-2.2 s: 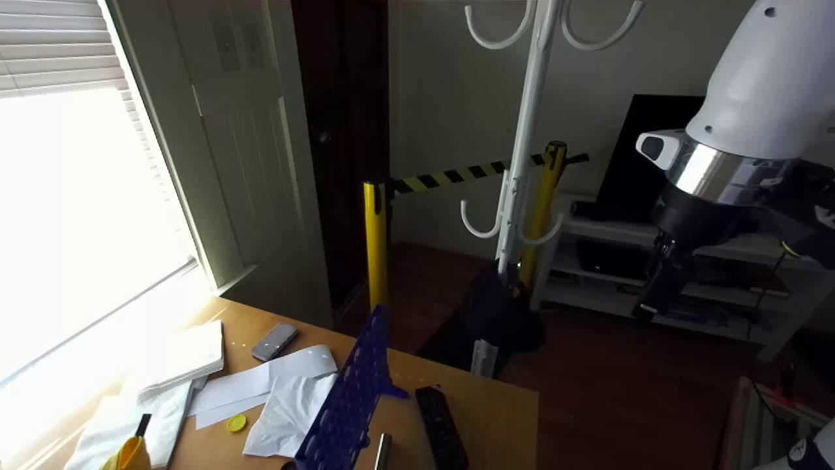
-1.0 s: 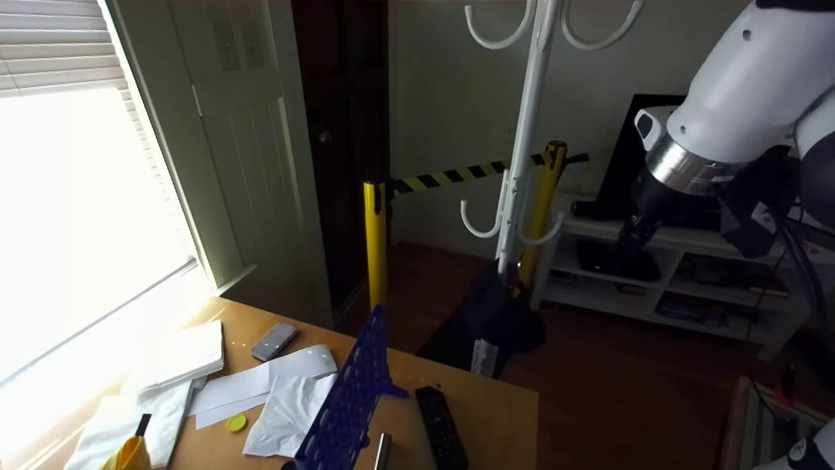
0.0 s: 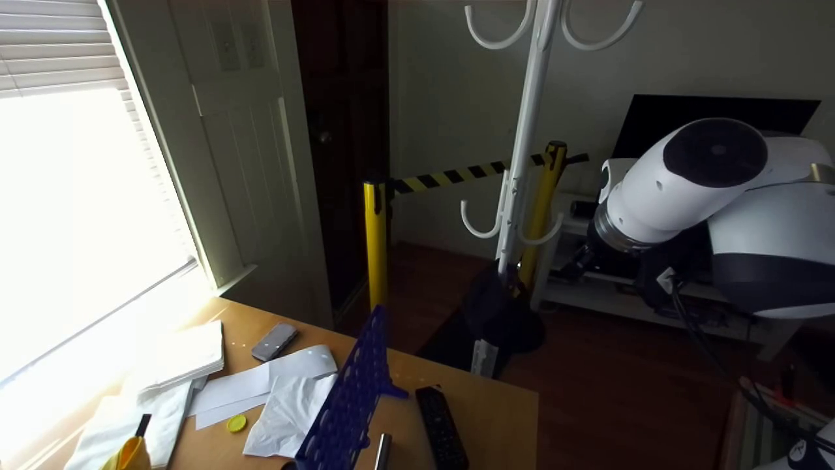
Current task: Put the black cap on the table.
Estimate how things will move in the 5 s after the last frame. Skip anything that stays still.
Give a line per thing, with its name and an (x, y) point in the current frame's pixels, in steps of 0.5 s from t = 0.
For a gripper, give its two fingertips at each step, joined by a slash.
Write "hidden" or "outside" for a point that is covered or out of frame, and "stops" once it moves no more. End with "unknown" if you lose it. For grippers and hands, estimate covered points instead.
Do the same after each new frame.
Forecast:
gripper: (603, 239)/(569, 269) (604, 236)/(568, 264) (589, 251)/(555, 277) (573, 259)/(541, 284) (567, 259)/(534, 283) (562, 259)/(529, 281) (553, 262)/(520, 282) (542, 262)/(509, 281) (538, 263)/(505, 281) (537, 263)/(509, 277) (534, 263)/(512, 274)

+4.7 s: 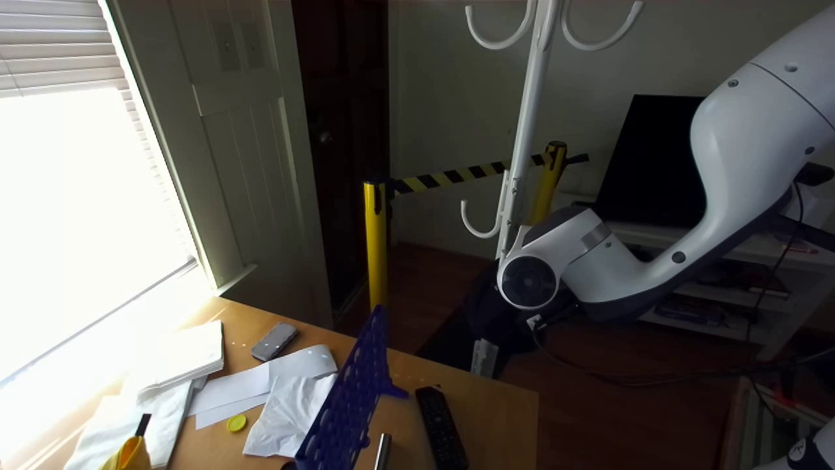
gripper: (534, 263)/(510, 276) (532, 263)/(514, 273) (530, 256)/(511, 267) (526, 255)/(508, 266) (527, 258)/(509, 269) (529, 267)/(511, 280) (527, 264)/(509, 277) (522, 261)/(507, 272) (517, 260)/(510, 266) (514, 259)/(512, 260) (510, 254)/(509, 256)

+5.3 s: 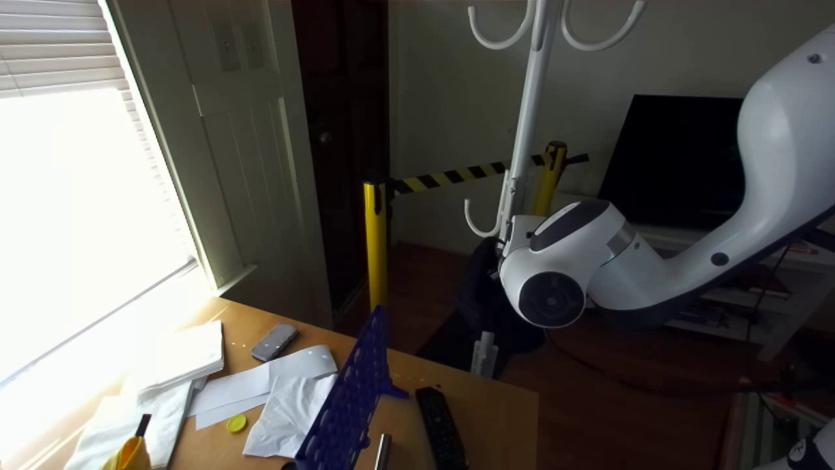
black cap: (491, 289) (476, 295) (462, 300) (457, 334) (455, 385) (441, 426) (429, 460) hidden hidden (413, 447) (432, 424)
gripper: (510, 249)/(508, 250) (505, 236)/(503, 237) (484, 243)/(483, 244) (461, 275)/(460, 277) (460, 335)/(459, 336) (445, 387)/(444, 389) (437, 439)/(436, 441) outside outside (423, 398)/(422, 400) (447, 380)/(446, 381)

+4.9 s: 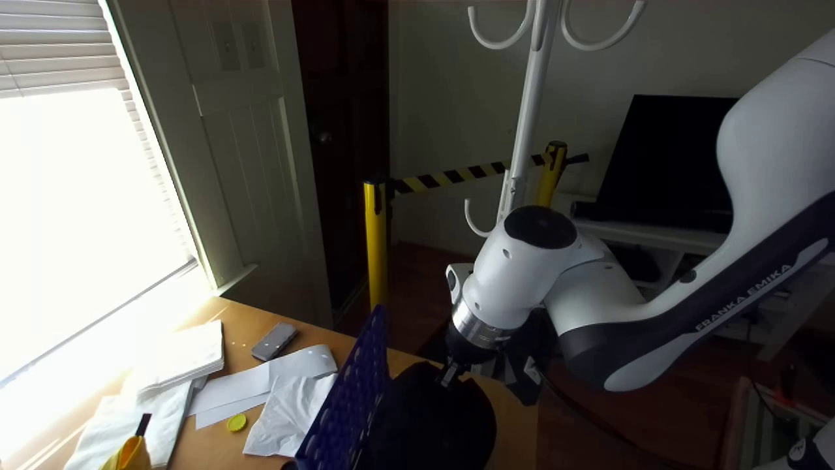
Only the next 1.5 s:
gripper: (445, 379)/(444, 380) (460, 378)/(456, 387) (467, 356)/(447, 386) (511, 313)/(478, 358)

